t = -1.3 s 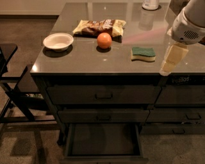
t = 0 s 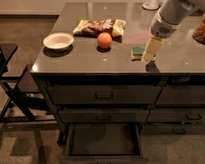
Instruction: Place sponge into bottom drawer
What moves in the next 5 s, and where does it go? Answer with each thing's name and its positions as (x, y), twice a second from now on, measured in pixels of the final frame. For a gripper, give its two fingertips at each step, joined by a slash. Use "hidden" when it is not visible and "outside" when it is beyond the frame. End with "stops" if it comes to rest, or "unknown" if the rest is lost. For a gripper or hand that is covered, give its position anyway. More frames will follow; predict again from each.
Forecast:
robot gripper: (144, 62)/(151, 33) (141, 62)/(148, 34) (140, 62)/(147, 36) (140, 64)/(147, 39) (141, 65)/(147, 41) (142, 66)/(147, 43) (142, 65)/(145, 46) (142, 65)/(144, 51) (142, 63)/(143, 56) stops

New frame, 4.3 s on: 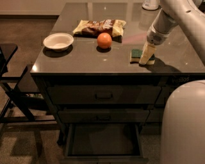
green and yellow sponge: (143, 57) (143, 56) (143, 56) (149, 54) (153, 55) (156, 59) (159, 63) (163, 79) (164, 90) (151, 106) (144, 115)
robot gripper: (142, 63)/(143, 57) (142, 63)/(143, 56) (143, 62)/(143, 56) (148, 61)/(149, 54) (152, 62)/(153, 55) (155, 66)/(157, 58) (158, 70)/(159, 62) (162, 86)/(163, 78) (162, 97)/(163, 88) (150, 112)/(151, 104) (142, 121)/(143, 114)

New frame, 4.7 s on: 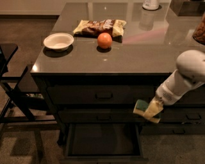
green and yellow sponge: (147, 111) (142, 117) (136, 125) (130, 132) (126, 136) (123, 138) (119, 140) (116, 141) (115, 142) (113, 142) (111, 143)
robot gripper: (145, 117)/(147, 110) (140, 122)/(142, 116) (134, 130)/(136, 124) (127, 136)/(129, 130) (123, 138)/(125, 134) (120, 140)/(123, 136) (116, 141)/(119, 138) (113, 142)/(115, 140) (111, 142)/(114, 141) (109, 142)/(112, 142) (107, 143)/(110, 143)

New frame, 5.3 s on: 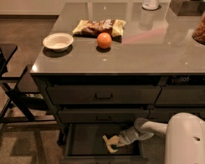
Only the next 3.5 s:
green and yellow sponge: (111, 144) (106, 144) (104, 143) (103, 143) (102, 144) (102, 145) stops
robot gripper: (107, 143)/(110, 144) (102, 143)/(105, 145) (100, 142)/(103, 144) (99, 142)/(102, 144) (98, 143)/(101, 145) (98, 144)/(101, 146) (99, 144)/(102, 146) (99, 144)/(103, 149)

